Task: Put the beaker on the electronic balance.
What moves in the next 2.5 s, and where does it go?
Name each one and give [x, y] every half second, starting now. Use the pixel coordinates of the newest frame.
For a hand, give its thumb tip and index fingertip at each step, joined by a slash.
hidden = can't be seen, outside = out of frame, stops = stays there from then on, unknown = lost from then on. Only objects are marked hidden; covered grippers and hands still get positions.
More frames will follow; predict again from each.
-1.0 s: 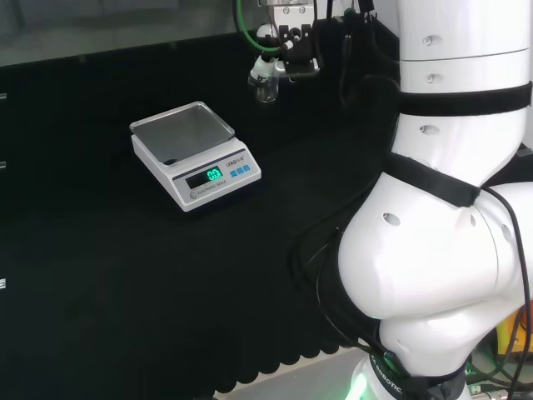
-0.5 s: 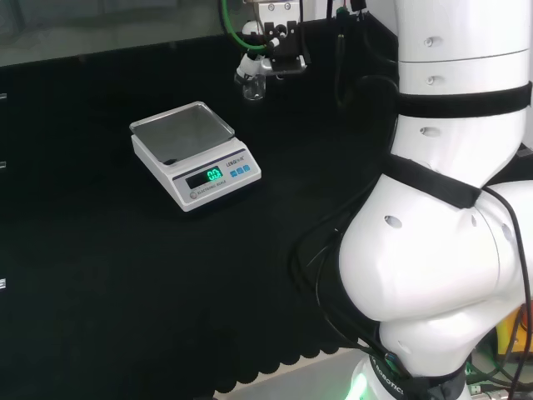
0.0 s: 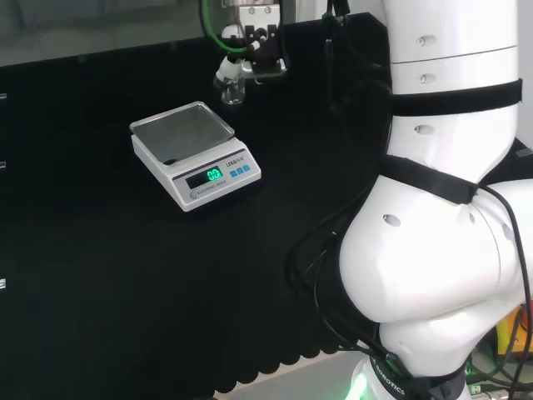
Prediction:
clear glass beaker: [233, 86] [210, 97] [196, 113] [190, 119] stops
white robot hand: [218, 84]/[241, 73] [196, 97]/[217, 85] [183, 111]/[204, 100] [176, 117]/[198, 105] [176, 113]/[203, 97] [171, 115]/[204, 93]

